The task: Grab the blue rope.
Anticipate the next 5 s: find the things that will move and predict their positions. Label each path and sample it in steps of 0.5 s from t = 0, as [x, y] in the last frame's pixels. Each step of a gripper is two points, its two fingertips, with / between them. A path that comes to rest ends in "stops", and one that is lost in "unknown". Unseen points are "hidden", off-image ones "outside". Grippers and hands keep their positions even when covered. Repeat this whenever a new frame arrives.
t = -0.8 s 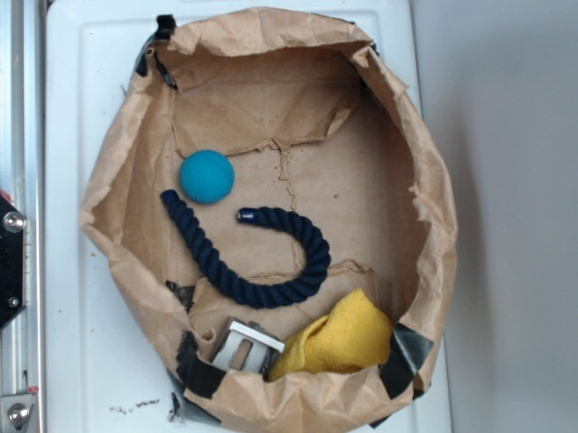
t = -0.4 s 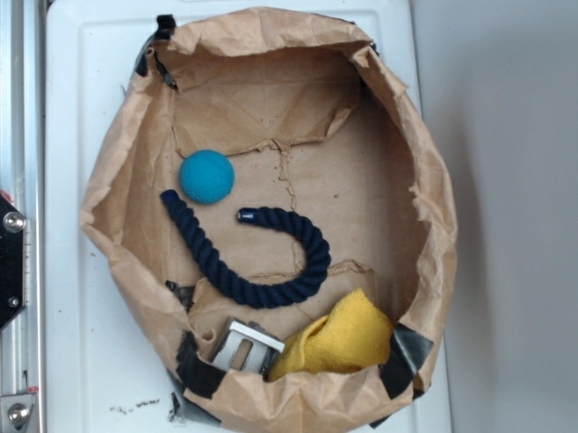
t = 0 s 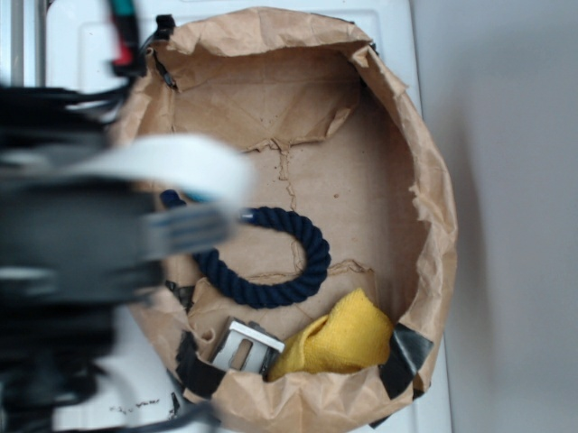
silver metal bracket: [246, 352] [246, 352] [246, 352] [246, 352] [246, 352] [249, 337] [250, 338] [242, 350] [235, 361] stops
black robot gripper: [95, 185]/[41, 302] [236, 176]/[179, 274] [318, 176]/[260, 260] [318, 176]/[260, 260] [305, 212]/[255, 293] [339, 209]/[278, 290] [342, 219]/[277, 299] [296, 213]/[233, 295] [271, 185]/[212, 271] [304, 172]/[246, 254] [320, 181]/[266, 256]

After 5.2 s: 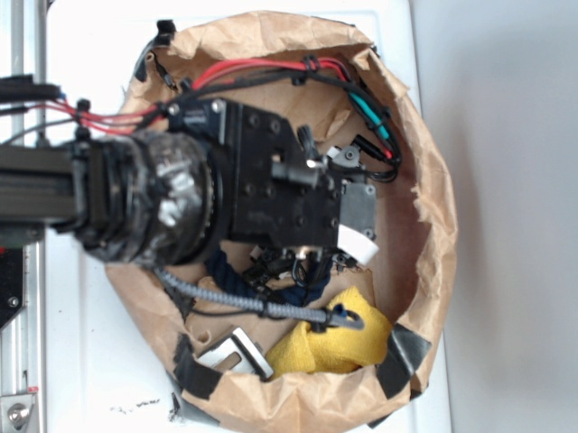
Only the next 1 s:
black robot gripper: [327, 185]/[274, 257] [316, 200]/[282, 249] [308, 212]/[292, 237]

